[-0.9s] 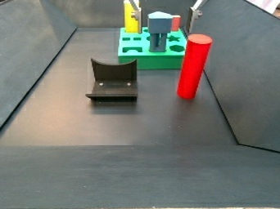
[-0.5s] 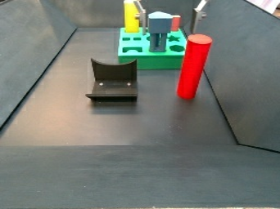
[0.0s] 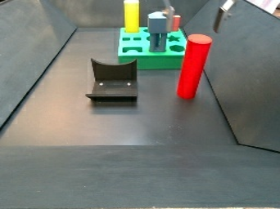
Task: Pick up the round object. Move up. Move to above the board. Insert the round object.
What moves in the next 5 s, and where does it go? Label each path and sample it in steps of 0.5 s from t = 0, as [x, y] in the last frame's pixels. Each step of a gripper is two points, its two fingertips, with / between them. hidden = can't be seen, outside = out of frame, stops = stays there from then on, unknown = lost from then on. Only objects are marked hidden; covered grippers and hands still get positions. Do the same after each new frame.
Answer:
red cylinder: [193, 67] [193, 67] [192, 67] [191, 66] [190, 63] [190, 56] [198, 35] [202, 14] [199, 4] [185, 0] [164, 0]
gripper: [171, 30]/[211, 31] [176, 45]/[213, 45] [176, 56]/[211, 56] [185, 56]/[201, 56] [184, 55]/[200, 55] [184, 46]/[199, 46] [191, 23]/[209, 23] outside outside outside outside

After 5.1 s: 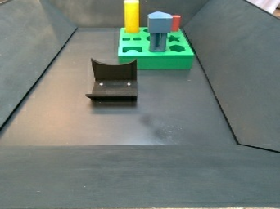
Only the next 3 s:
red cylinder: [161, 0] [157, 0] [156, 2] [158, 11] [157, 16] [156, 20] [155, 23]
gripper: outside outside outside outside [153, 2]/[165, 3] [149, 7]/[161, 8] [149, 16]/[160, 17]

